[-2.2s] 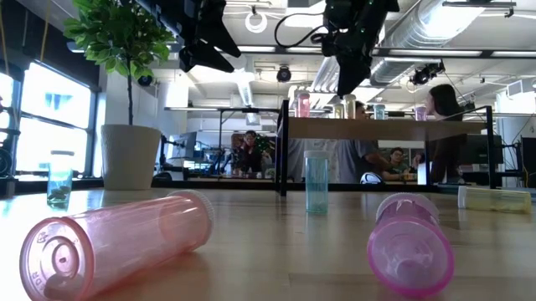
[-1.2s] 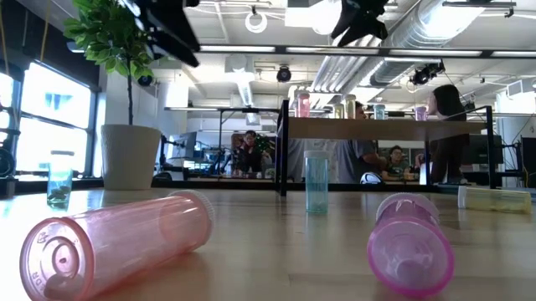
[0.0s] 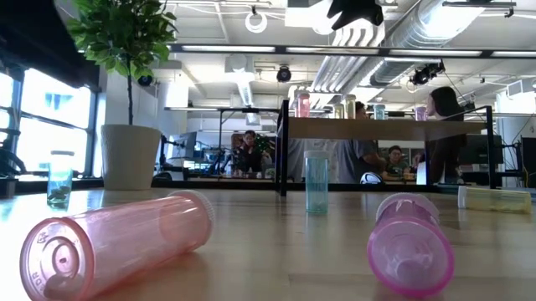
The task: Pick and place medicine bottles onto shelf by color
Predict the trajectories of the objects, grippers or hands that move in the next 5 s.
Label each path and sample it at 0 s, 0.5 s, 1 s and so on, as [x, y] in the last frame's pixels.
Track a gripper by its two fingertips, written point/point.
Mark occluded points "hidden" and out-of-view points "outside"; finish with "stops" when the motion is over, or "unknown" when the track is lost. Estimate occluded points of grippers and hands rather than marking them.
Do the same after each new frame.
blue medicine bottle with white cap: [60, 180] [60, 180] [60, 180] [62, 179] [63, 179] [62, 177] [62, 173] [69, 152] [106, 42] [166, 2] [185, 11]
robot's left gripper: [93, 91]/[97, 76] [38, 154]/[48, 145] [36, 176]/[57, 176] [60, 177]/[84, 179] [71, 177]/[94, 181] [65, 180]/[88, 185] [73, 180]/[83, 182] [85, 157]/[94, 158] [125, 57]/[129, 51] [186, 6]/outside [204, 23]/[203, 13]
robot's right gripper: [329, 19]/[333, 29] [330, 19]/[333, 29] [330, 19]/[334, 29] [330, 19]/[333, 29] [330, 19]/[333, 29] [330, 19]/[333, 29] [330, 19]/[333, 29] [327, 10]/[331, 22] outside outside outside

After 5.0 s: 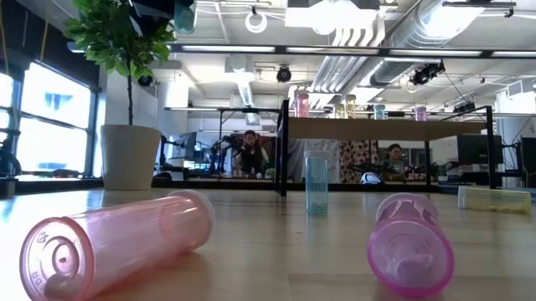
blue medicine bottle with white cap: [185, 11] [205, 4] hidden hidden hidden hidden [216, 1] [223, 5] [231, 0] stops
robot's left gripper: [204, 23]/[203, 13] [220, 13]/[222, 3] outside outside outside outside [235, 11]/outside [242, 11]/outside outside stops

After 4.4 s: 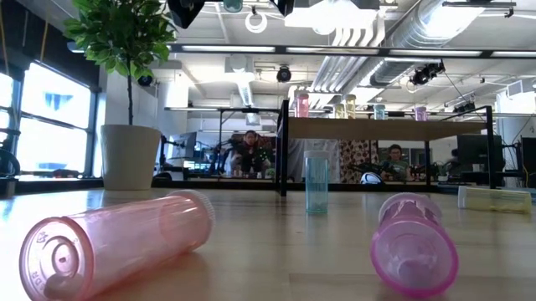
blue medicine bottle with white cap: [233, 0] [233, 0] [242, 0] [255, 0] hidden [404, 27] [414, 63] [408, 82] [398, 94] [388, 105] [391, 109]
robot's left gripper: [249, 1]/outside [249, 1]/outside [246, 10]/outside outside [239, 8]/outside [241, 23]/[249, 12] [241, 28]/[249, 18] [239, 26]/[248, 19] [238, 24]/[247, 18] [233, 35]/[242, 30] [233, 35]/[242, 31]
robot's right gripper: outside outside outside outside outside [403, 20]/[411, 21] [409, 55]/[417, 57] [402, 66]/[410, 70] [391, 84]/[399, 87] [381, 96]/[388, 98] [383, 103]/[391, 105]

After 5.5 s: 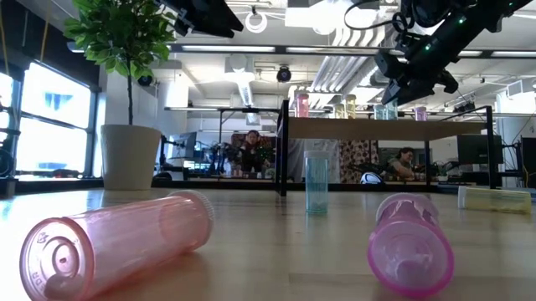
robot's left gripper: [233, 35]/[242, 31] [233, 36]/[242, 32] [231, 40]/[240, 36] [241, 36]/[247, 24] [242, 34]/[246, 17] stops
robot's right gripper: [383, 104]/[392, 106] [381, 100]/[394, 103] [381, 79]/[392, 86] [387, 35]/[396, 50] [415, 16]/[423, 39] outside/[516, 9] outside outside outside outside outside

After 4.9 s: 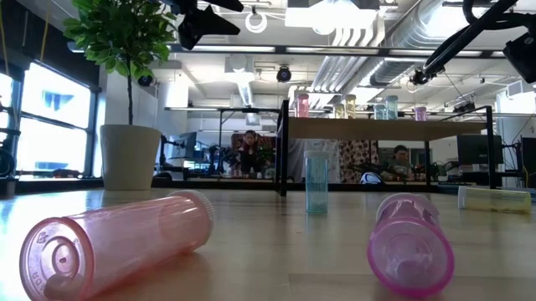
purple medicine bottle with white cap: hidden hidden [513, 72] [457, 53] [401, 33] [399, 39] [419, 74] [417, 73] [418, 69] [424, 56] [440, 66]
robot's left gripper: [242, 33]/[246, 15] [242, 33]/[246, 15] [240, 37]/[246, 22] [240, 37]/[245, 25] [240, 37]/[245, 25] [238, 42]/[244, 31] [237, 44]/[243, 33] stops
robot's right gripper: outside outside [518, 43]/[528, 56] [424, 6]/[434, 13] [393, 16]/[401, 20] [399, 31]/[407, 33] [417, 68]/[425, 68] [415, 65]/[423, 66] [415, 65]/[424, 66] [422, 39]/[431, 42] [444, 59]/[455, 62]

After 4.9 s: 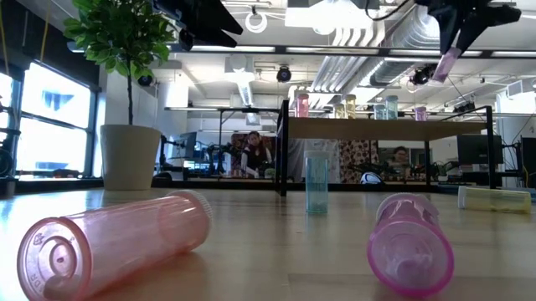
purple medicine bottle with white cap: [446, 65] [420, 68] [431, 88] [441, 102] [450, 108] [442, 104] [434, 100] [427, 94] [425, 100] stops
robot's right gripper: [444, 56]/[455, 59] [419, 59]/[427, 61] [427, 86]/[435, 87] [439, 96]/[447, 96] [445, 102]/[454, 100] [441, 101]/[451, 100] [432, 92]/[442, 91] [425, 87]/[436, 87] [422, 96]/[432, 96] [420, 94]/[430, 95] [419, 93]/[429, 94]

